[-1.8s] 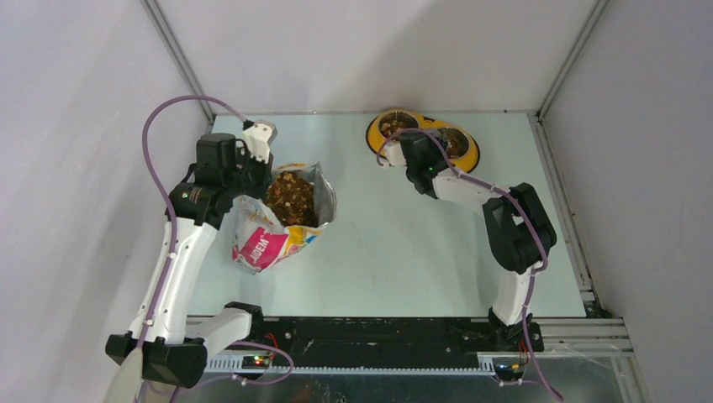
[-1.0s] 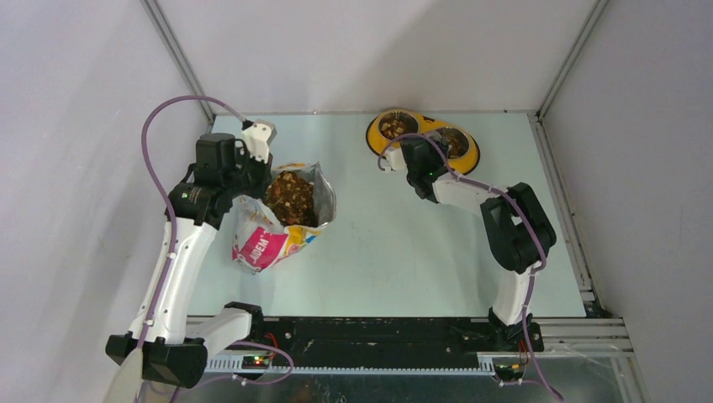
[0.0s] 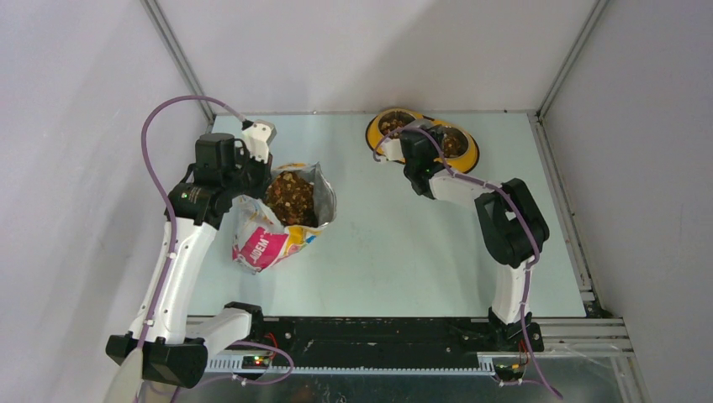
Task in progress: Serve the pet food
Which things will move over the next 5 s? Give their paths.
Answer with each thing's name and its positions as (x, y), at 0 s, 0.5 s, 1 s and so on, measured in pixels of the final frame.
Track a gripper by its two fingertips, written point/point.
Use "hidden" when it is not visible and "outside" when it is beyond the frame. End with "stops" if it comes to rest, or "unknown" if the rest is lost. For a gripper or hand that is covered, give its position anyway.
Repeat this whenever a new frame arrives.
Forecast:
colorful pet food bag: (283, 216) (276, 216) (270, 216) (267, 216) (266, 215) (266, 215) (268, 216) stops
gray metal scoop: (432, 139) (430, 158) (428, 177) (440, 189) (456, 198) (468, 204) stops
robot's left gripper: (272, 178)/(272, 178) (270, 179)/(270, 179) (241, 175)/(241, 175) (218, 171)/(218, 171) (224, 171)/(224, 171) (233, 182)/(233, 182) (239, 188)/(239, 188) (242, 192)/(242, 192) (247, 192)/(247, 192) (250, 192)/(250, 192) (253, 187)/(253, 187)
robot's right gripper: (441, 130)/(440, 126) (434, 119)/(437, 116) (444, 193)/(447, 194) (465, 219)/(468, 220) (472, 224)/(483, 227) (470, 194)/(486, 190) (370, 137)/(386, 116) (331, 166)/(339, 146) (297, 183)/(301, 161) (312, 161)/(308, 141) (318, 169)/(306, 155)

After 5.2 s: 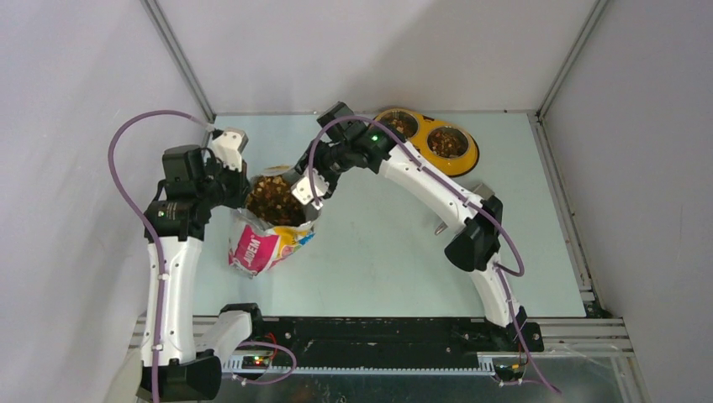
colorful pet food bag: (273, 219) (273, 219) (272, 219) (278, 217) (360, 164) (389, 159) (401, 158) (402, 161) (404, 163) (392, 175) (374, 190)
robot's left gripper: (253, 187)/(253, 187) (259, 188)/(259, 188) (264, 190)/(264, 190) (277, 178)/(277, 178) (276, 126)/(304, 144) (299, 154)/(320, 180) (338, 106)/(349, 138) (355, 124)/(359, 155) (366, 139)/(366, 143) (353, 146)/(353, 146) (296, 169)/(296, 169)
robot's right gripper: (312, 177)/(299, 164) (300, 182)/(287, 169) (296, 176)/(296, 176) (310, 155)/(310, 155) (408, 129)/(408, 129) (435, 139)/(435, 139) (437, 153)/(437, 153) (438, 155)/(438, 155) (440, 158)/(440, 158) (437, 162)/(437, 162) (407, 174)/(407, 174)

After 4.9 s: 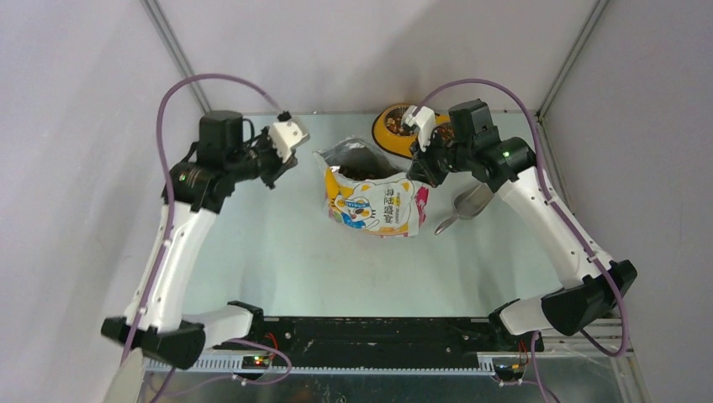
robot's left gripper: (298, 162)/(298, 162) (298, 168)/(310, 186) (325, 127)/(337, 161) (341, 121)/(342, 154) (341, 147)/(340, 161) (345, 156)/(345, 156) (340, 157)/(340, 157) (336, 161)/(336, 161) (331, 162)/(331, 162) (327, 168)/(327, 168) (322, 152)/(324, 176)
robot's right gripper: (409, 174)/(409, 174) (424, 151)/(424, 151) (421, 159)/(421, 159) (422, 160)/(422, 160) (428, 159)/(428, 159) (429, 156)/(429, 156) (406, 162)/(416, 135) (418, 192)/(422, 163) (420, 175)/(420, 175) (430, 162)/(435, 148) (425, 164)/(425, 164)

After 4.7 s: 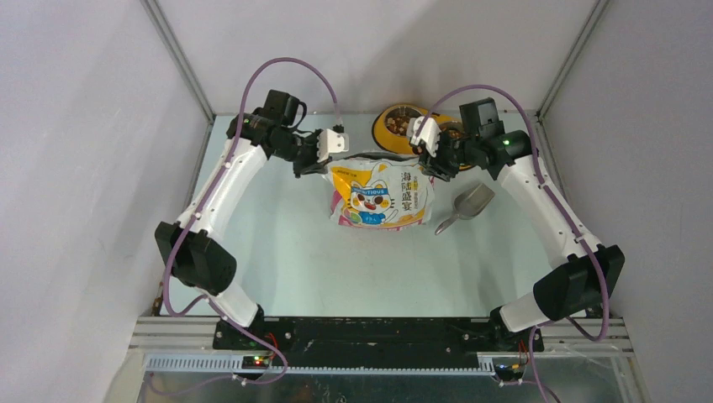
robot's left gripper: (327, 169)/(327, 171) (331, 145)/(333, 173) (346, 155)/(346, 165) (347, 166)/(347, 166) (344, 168)/(344, 168) (343, 169)/(343, 169) (336, 161)/(335, 179) (359, 157)/(358, 171) (365, 165)/(365, 165) (377, 153)/(377, 164) (380, 164)/(380, 164)

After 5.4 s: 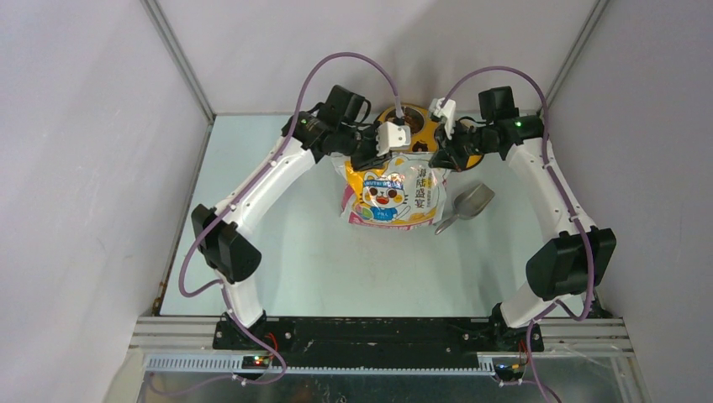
robot's left gripper: (385, 158)/(386, 167) (391, 161)/(391, 161) (359, 169)/(359, 170) stops
robot's right gripper: (430, 163)/(430, 163) (432, 162)/(432, 162) (428, 163)/(428, 163) (409, 157)/(413, 143) (379, 171)/(383, 150) (386, 162)/(386, 162) (394, 167)/(395, 160) (407, 165)/(410, 155) (417, 165)/(419, 158) (430, 162)/(430, 161) (420, 175)/(422, 161)

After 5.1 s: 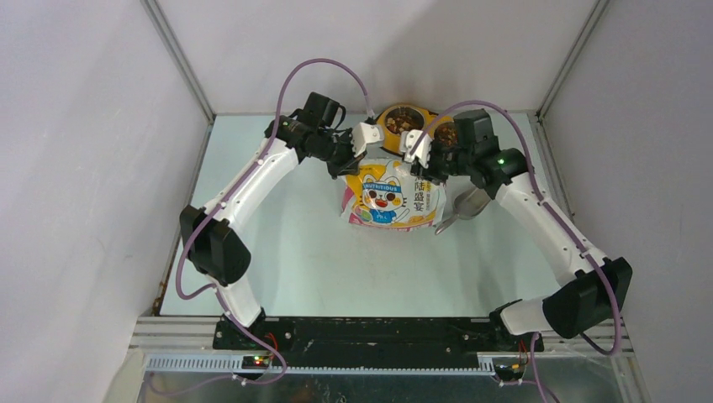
colorful pet food bag: (394, 194) (394, 194) (394, 194) (391, 194) (376, 198) (359, 203) stops
robot's left gripper: (358, 172)/(358, 172) (358, 172)/(358, 172) (358, 173)/(358, 173) (356, 173)/(356, 173) (339, 179)/(339, 179) (320, 170)/(321, 173) (340, 157)/(344, 169) (371, 172)/(371, 173) (371, 167)/(371, 167) stops
robot's right gripper: (412, 172)/(414, 160) (410, 164)/(410, 164) (400, 170)/(403, 158) (403, 164)/(403, 164) (387, 172)/(387, 172) (369, 173)/(373, 161) (396, 170)/(399, 154) (403, 169)/(404, 163) (404, 163)/(405, 161) (383, 168)/(384, 157) (383, 159)/(383, 159)

